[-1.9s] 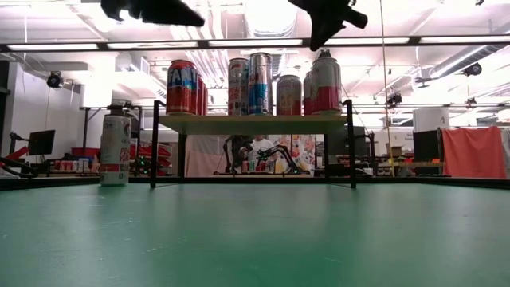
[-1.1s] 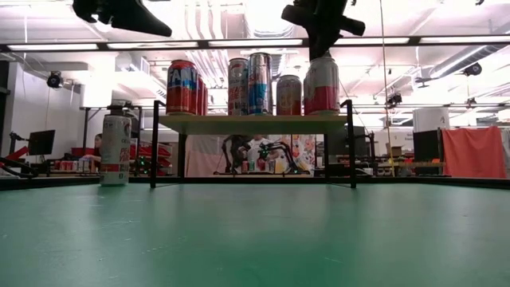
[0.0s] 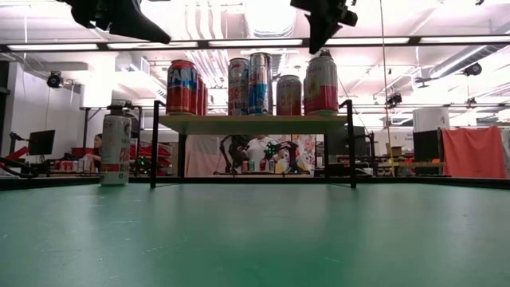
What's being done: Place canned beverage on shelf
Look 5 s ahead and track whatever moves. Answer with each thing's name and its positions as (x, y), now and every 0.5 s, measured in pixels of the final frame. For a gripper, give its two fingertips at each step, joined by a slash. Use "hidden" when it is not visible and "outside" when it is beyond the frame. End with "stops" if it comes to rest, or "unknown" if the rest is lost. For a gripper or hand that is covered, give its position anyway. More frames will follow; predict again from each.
robot's right gripper: (311, 56)/(311, 56) (319, 56)/(319, 56) (328, 60)/(328, 60) (329, 59)/(329, 59) (309, 61)/(310, 61) (309, 66)/(309, 66) (314, 65)/(314, 65) (314, 53)/(314, 53) (330, 55)/(330, 55) (331, 63)/(331, 63) (331, 64)/(331, 64)

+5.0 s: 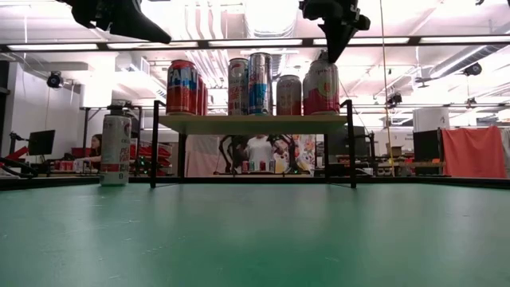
robot's right gripper: (331, 64)/(331, 64) (304, 48)/(304, 48) (288, 66)/(288, 66) (284, 77)/(284, 77) (280, 79)/(280, 79) (281, 76)/(281, 76) (289, 78)/(289, 78) (290, 78)/(290, 78) (290, 77)/(290, 77) (286, 59)/(286, 59) (272, 22)/(272, 22)

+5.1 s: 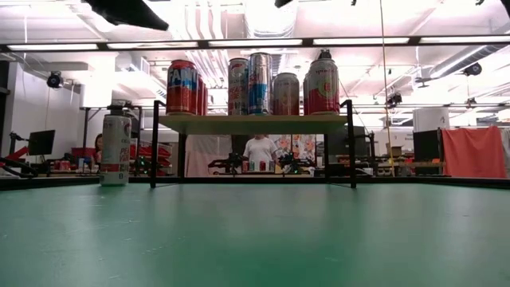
robot's left gripper: (165, 27)/(165, 27) (140, 8)/(140, 8) (112, 40)/(112, 40) (112, 58)/(112, 58) (105, 90)/(105, 90) (111, 105)/(110, 105) (124, 104)/(122, 105) (118, 109)/(118, 110) (113, 114)/(114, 115) (116, 125)/(117, 127) (111, 124)/(111, 126)
robot's right gripper: (274, 12)/(274, 12) outside outside stops

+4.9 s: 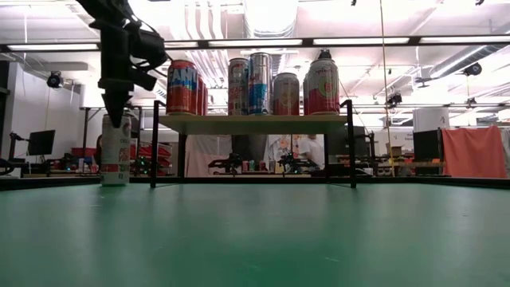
tall white Celsius can: (116, 150) (100, 117) (112, 74) (124, 47) (144, 30) (179, 30) (206, 21) (226, 13) (238, 9) (251, 6) (224, 22)
robot's left gripper: (113, 126)/(114, 128) (99, 93)/(100, 91) (103, 53)/(95, 40) outside (136, 8)/outside outside outside outside outside outside outside
robot's right gripper: outside outside outside outside outside outside outside/(226, 19) outside/(213, 17) outside/(237, 12) outside/(247, 9) (209, 7)/(226, 23)

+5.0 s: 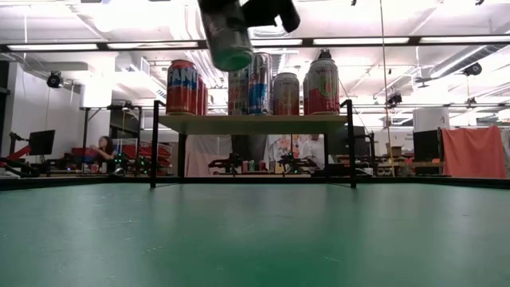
tall white Celsius can: (224, 22) (226, 37) (226, 47) (226, 58) (226, 68) (224, 68) (226, 72) (226, 75) stops
robot's left gripper: outside outside (169, 17)/(165, 11) (181, 49)/(182, 48) (194, 74)/(198, 76) (202, 95)/(209, 99) (207, 101)/(215, 106) (215, 100)/(224, 104) (217, 97)/(227, 101) (216, 99)/(227, 102) (216, 95)/(227, 97)
robot's right gripper: (209, 7)/(226, 23) (214, 29)/(232, 41) (210, 38)/(229, 47) (216, 58)/(235, 65) (215, 68)/(235, 73) (213, 68)/(232, 72) (216, 74)/(236, 78) (216, 76)/(237, 80) (215, 81)/(237, 85) stops

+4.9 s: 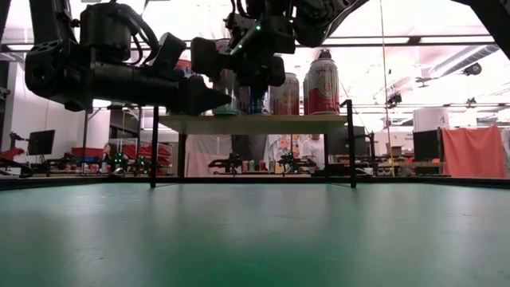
robot's left gripper: (216, 95)/(227, 98) (216, 95)/(227, 97) (216, 94)/(227, 96) (220, 85)/(232, 86) (220, 84)/(233, 85) (220, 85)/(233, 87) (220, 86)/(233, 90) stops
robot's right gripper: (213, 81)/(237, 85) (212, 73)/(237, 78) (212, 60)/(238, 66) (213, 51)/(238, 57) (214, 39)/(239, 45) (207, 9)/(233, 15) outside/(235, 1) (216, 15)/(223, 23) (220, 32)/(229, 43) (218, 42)/(228, 53) (219, 49)/(230, 57)

